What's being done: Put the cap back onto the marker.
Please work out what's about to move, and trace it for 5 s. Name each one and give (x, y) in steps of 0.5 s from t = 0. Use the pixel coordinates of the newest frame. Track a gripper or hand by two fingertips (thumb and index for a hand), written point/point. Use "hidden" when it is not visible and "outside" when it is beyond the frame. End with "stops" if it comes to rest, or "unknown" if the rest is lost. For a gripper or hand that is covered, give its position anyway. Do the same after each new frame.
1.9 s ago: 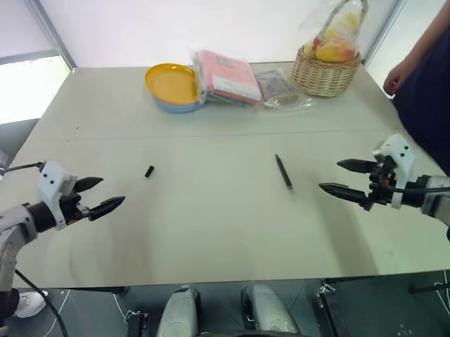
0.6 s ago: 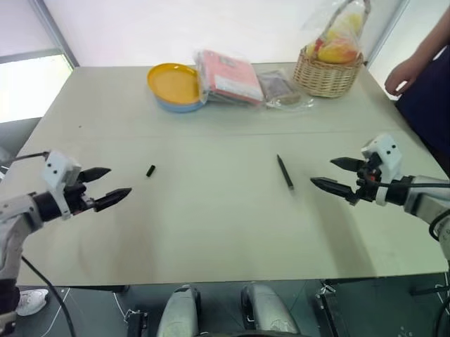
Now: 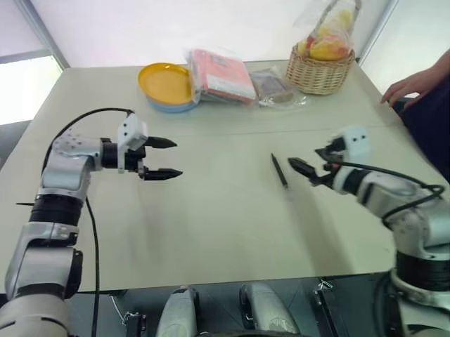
black marker: (283, 172) (283, 172) (283, 172) (280, 171) (255, 159) (231, 148) (226, 146) (227, 147) (230, 147) (246, 155) (250, 160)
black marker cap: hidden hidden hidden hidden hidden (150, 171) (150, 171) (150, 171) (158, 172) (166, 162) (192, 159)
left gripper: (177, 145)/(183, 173) (179, 146)/(186, 173) (176, 145)/(184, 172) (176, 146)/(186, 173) (140, 156)/(157, 176) (104, 166)/(129, 179) (124, 174)/(150, 182) (138, 170)/(163, 177) (156, 169)/(164, 172) (167, 160)/(169, 163) (194, 157)/(195, 161)
right gripper: (314, 150)/(288, 159) (292, 155)/(267, 161) (288, 162)/(260, 169) (281, 168)/(277, 170) (256, 157)/(253, 161) (231, 146)/(229, 152) (226, 144)/(224, 149) (227, 145)/(225, 151) (230, 145)/(228, 150) (246, 153)/(245, 158) (250, 156)/(249, 162)
human hand: (404, 107)/(390, 107) (402, 110)/(380, 105) (404, 112)/(379, 105) (401, 112)/(378, 105) (404, 113)/(380, 106) (406, 114)/(382, 107) (405, 115)/(382, 108) (409, 119)/(386, 111) (408, 118)/(384, 111) (410, 118)/(386, 110) (411, 117)/(387, 109)

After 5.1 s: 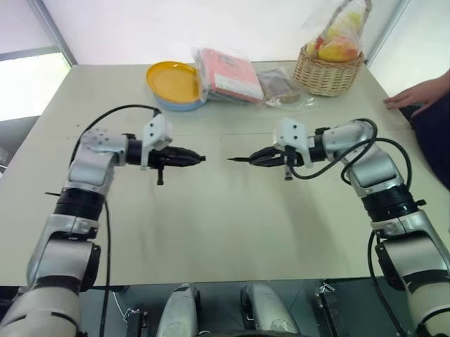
black marker: (250, 160) (246, 159) (245, 159) (245, 159) (245, 158) (244, 158) (244, 161) (245, 161) (244, 161) (256, 156) (280, 155)
black marker cap: (198, 159) (212, 161) (214, 160) (214, 158) (212, 155) (216, 157) (223, 161) (225, 161) (225, 160) (239, 153) (271, 145)
left gripper: (200, 157)/(201, 161) (214, 159)/(214, 163) (218, 158)/(218, 162) (217, 156)/(217, 160) (214, 153)/(214, 158) (219, 154)/(219, 159) (225, 159)/(225, 163) (228, 159)/(227, 163) (234, 155)/(233, 173) (232, 140)/(232, 169) (223, 147)/(228, 177)
right gripper: (250, 157)/(249, 162) (245, 157)/(245, 162) (245, 156)/(243, 161) (244, 156)/(243, 161) (244, 155)/(243, 161) (243, 155)/(243, 161) (244, 158)/(243, 164) (245, 159)/(244, 164) (244, 158)/(243, 164) (257, 154)/(256, 159) (282, 155)/(278, 158)

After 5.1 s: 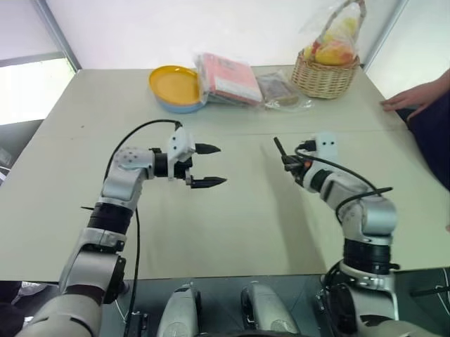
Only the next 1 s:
black marker: (285, 155) (283, 165) (283, 173)
black marker cap: (278, 143) (277, 152) (277, 159)
right gripper: (287, 155)/(283, 158) (289, 160)/(275, 164) (295, 162)/(269, 167)

